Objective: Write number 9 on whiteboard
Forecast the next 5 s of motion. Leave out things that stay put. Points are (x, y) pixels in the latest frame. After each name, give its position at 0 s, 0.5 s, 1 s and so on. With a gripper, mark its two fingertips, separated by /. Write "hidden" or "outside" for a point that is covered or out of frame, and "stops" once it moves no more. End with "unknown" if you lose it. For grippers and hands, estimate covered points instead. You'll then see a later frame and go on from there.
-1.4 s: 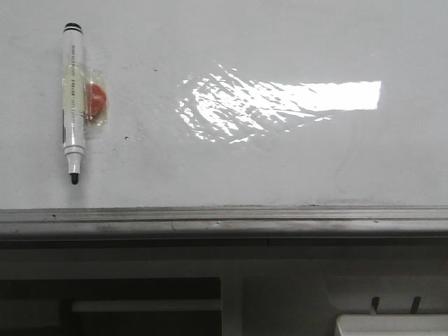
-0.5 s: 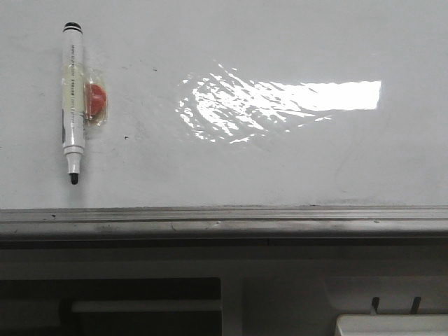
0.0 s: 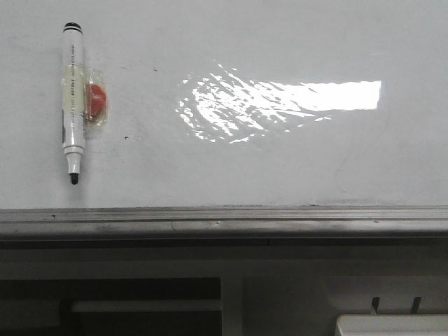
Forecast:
white marker with taped red magnet: (78, 102) (78, 102) (78, 102) (78, 102) (78, 102) (78, 102) (80, 102) (100, 112) (111, 69) (125, 79) (126, 86)
left black gripper: outside outside outside outside (19, 87)/(7, 77) (75, 119)/(53, 108) (97, 123)/(80, 117) (111, 140)/(94, 134) (108, 118)/(91, 97) (106, 145)/(93, 113) (106, 152)/(94, 117)
right black gripper: outside outside outside outside outside outside outside outside (270, 18)/(314, 32) (107, 30)/(185, 41) (108, 69)/(177, 69)

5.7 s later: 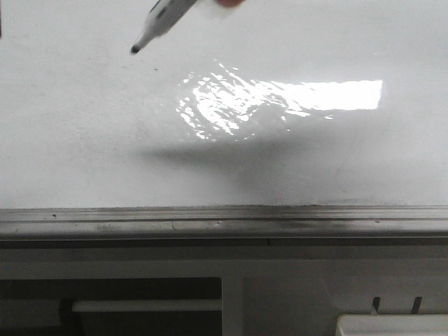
white marker with taped red magnet: (171, 13) (217, 10) (218, 11) (218, 12) (218, 30) (216, 74) (157, 92) (152, 98) (134, 84) (81, 75) (43, 80)
left black gripper: (1, 24)/(0, 10) outside outside outside outside outside (152, 154)/(127, 112) (154, 136)/(136, 108) (143, 109)/(127, 93) (94, 92)/(68, 76) (56, 94)/(16, 65)
right black gripper: outside outside outside outside outside (212, 62)/(256, 60) (148, 62)/(210, 64) (141, 67)/(207, 69) (124, 66)/(211, 81) (111, 72)/(226, 94) (116, 83)/(235, 103)

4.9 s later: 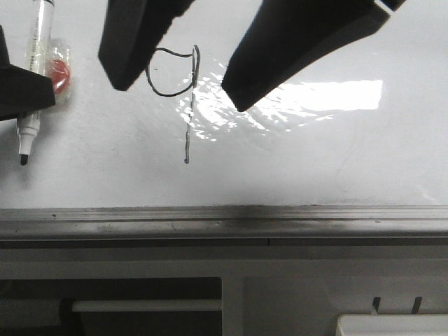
white marker with taped red magnet: (41, 78) (48, 88) stops
left black gripper: (54, 92)/(14, 66) (64, 102)/(24, 60) (74, 104)/(27, 62) outside outside outside outside outside outside outside outside
right black gripper: (116, 83)/(235, 102) (113, 84)/(234, 104) (104, 71)/(227, 97) outside outside outside outside outside outside outside outside

